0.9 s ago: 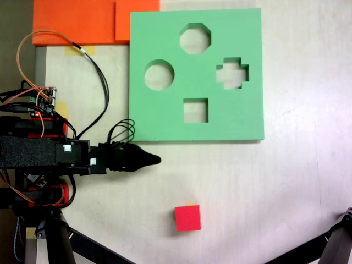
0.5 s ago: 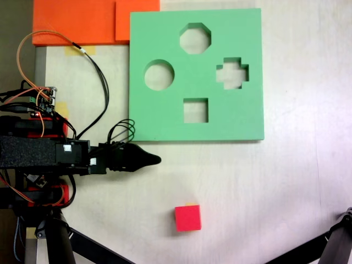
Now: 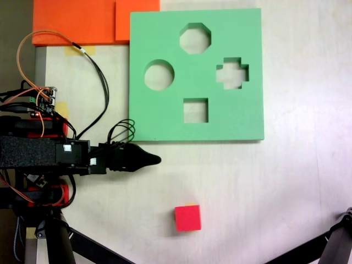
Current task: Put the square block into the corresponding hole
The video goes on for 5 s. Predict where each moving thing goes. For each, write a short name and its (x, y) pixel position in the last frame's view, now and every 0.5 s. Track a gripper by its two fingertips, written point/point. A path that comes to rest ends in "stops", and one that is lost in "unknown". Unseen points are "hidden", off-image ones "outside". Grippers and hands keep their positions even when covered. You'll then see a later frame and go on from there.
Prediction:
gripper: (156, 157)/(132, 158) (152, 176)/(132, 164) (137, 185)/(111, 164) (165, 203)/(119, 163) (197, 210)/(151, 171) (204, 223)/(161, 181) (204, 226)/(166, 187) (185, 209)/(165, 189) (176, 204)/(158, 185) (173, 188)/(152, 168) (188, 133)/(163, 121)

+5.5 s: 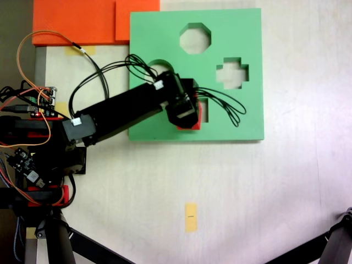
red square block: (189, 116) (188, 116) (192, 114) (194, 111) stops
gripper: (193, 125)/(167, 115) (192, 125)/(167, 115) (197, 123)/(172, 112) (198, 119)/(173, 109) (200, 119)/(176, 110) (210, 123)/(176, 109) (219, 115)/(164, 98) (158, 148)/(125, 141) (150, 163)/(120, 158) (155, 156)/(133, 157) (155, 156)/(133, 157)

